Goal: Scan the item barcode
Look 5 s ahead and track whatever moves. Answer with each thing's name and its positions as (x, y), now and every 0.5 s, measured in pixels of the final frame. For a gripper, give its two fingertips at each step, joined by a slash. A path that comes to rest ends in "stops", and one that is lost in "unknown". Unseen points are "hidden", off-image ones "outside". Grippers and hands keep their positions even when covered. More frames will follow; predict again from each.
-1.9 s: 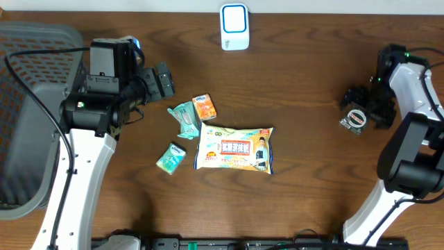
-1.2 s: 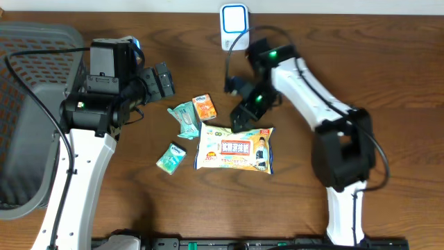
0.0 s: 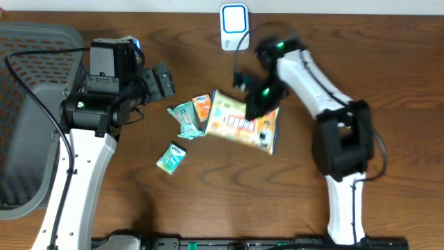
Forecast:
large yellow wipes pack: (242, 122) (275, 106) (277, 103) (276, 104) (273, 106) (279, 102) (273, 108) (263, 110) (263, 112) (266, 113) (272, 113)
robot's right gripper: (248, 120)/(248, 120) (274, 97)/(274, 97) (272, 94)/(298, 87) (278, 104)/(292, 102) (269, 109)/(269, 109) (284, 88)/(284, 88) (276, 107)/(284, 103) (235, 120)/(250, 111) (248, 101)/(255, 100) (237, 139)/(245, 137) (286, 125)/(295, 124)

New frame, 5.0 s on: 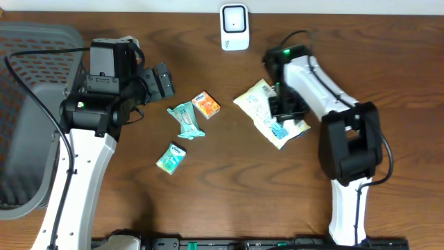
large yellow wipes pack: (272, 113) (256, 105) (240, 97) (228, 91) (229, 93) (235, 101) (239, 101) (243, 104) (259, 100) (262, 99) (262, 99)
small orange tissue pack: (206, 105) (201, 102) (196, 100) (192, 98) stops
robot's right gripper: (286, 125)/(295, 124) (274, 100)/(280, 100) (238, 108)/(244, 107) (225, 96)/(229, 96) (211, 116)/(215, 116) (264, 108)/(273, 107) (222, 78)/(230, 78) (220, 102)/(227, 103) (238, 110)/(246, 105) (293, 75)/(313, 78) (289, 94)/(308, 102)

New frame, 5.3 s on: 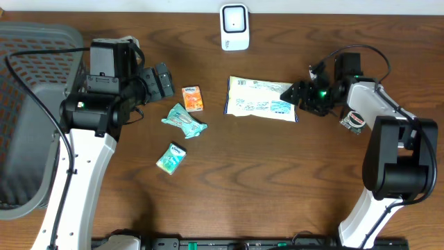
large yellow wipes pack: (262, 99) (252, 97) (243, 95) (248, 102) (257, 110) (263, 115) (264, 115) (264, 116) (265, 114) (264, 106) (264, 99)
robot's left gripper: (133, 86)/(169, 76) (133, 86)/(169, 76) (133, 86)/(169, 76) (133, 86)/(169, 76) (135, 86)/(170, 76) (182, 90)/(183, 90) (238, 99)/(239, 99) (245, 117)/(245, 117) (244, 121)/(245, 120) (244, 119)/(245, 119) (183, 85)/(190, 82)
robot's right gripper: (282, 97)/(299, 106) (267, 93)/(282, 100) (263, 100)/(263, 100) (279, 113)/(279, 113) (289, 118)/(289, 118) (281, 116)/(294, 120) (278, 116)/(295, 120) (274, 114)/(295, 120) (263, 106)/(277, 111) (263, 105)/(268, 106) (270, 99)/(270, 99)

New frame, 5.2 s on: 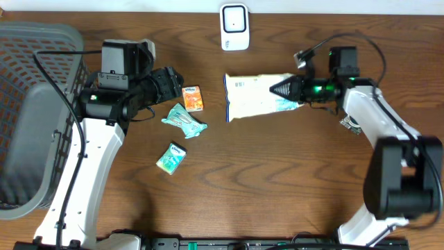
large yellow wipes pack: (264, 96) (275, 74) hidden hidden (243, 18) (245, 19) (283, 33) (339, 65) (354, 86) (351, 90) (353, 90)
robot's left gripper: (157, 87)/(182, 79) (118, 98)/(150, 85) (111, 99)/(144, 85) stops
robot's right gripper: (273, 86)/(273, 87) (288, 67)/(289, 67) (283, 17)/(284, 17) outside (244, 19)/(244, 19) (239, 22)/(239, 22) (284, 16)/(285, 16) (368, 67)/(368, 67) (377, 87)/(380, 91) (364, 74)/(387, 99) (254, 69)/(286, 71)

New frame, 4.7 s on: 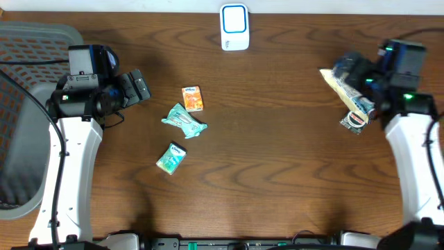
small orange tissue pack: (192, 99) (192, 99) (192, 99) (197, 103) (212, 108) (236, 101) (253, 98) (258, 101) (253, 107) (250, 109) (248, 108)
robot's right gripper: (332, 60)/(361, 78) (222, 63)/(255, 61) (188, 88)/(205, 85) (191, 98)/(193, 98) (217, 99)/(217, 99) (237, 94)/(237, 94) (260, 93)/(260, 93) (253, 104)/(263, 98) (226, 114)/(233, 109) (254, 106)/(260, 105) (253, 113)/(253, 113)

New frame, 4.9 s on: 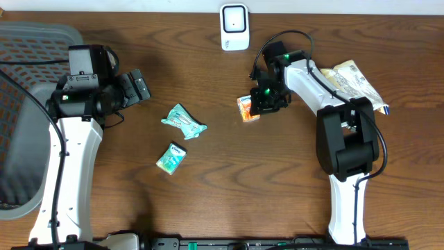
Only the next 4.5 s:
small orange tissue pack: (248, 108) (247, 86) (257, 62) (262, 62) (253, 40) (246, 19) (243, 15) (243, 14) (237, 10) (278, 66)
robot's right gripper: (252, 114)/(256, 113) (247, 101)/(247, 101) (269, 66)/(269, 66) (270, 67)/(270, 67) (260, 74)/(260, 74) (248, 6)/(248, 6) (248, 23)/(248, 23) (249, 23)/(249, 23) (250, 22)/(250, 22) (289, 70)/(289, 70)

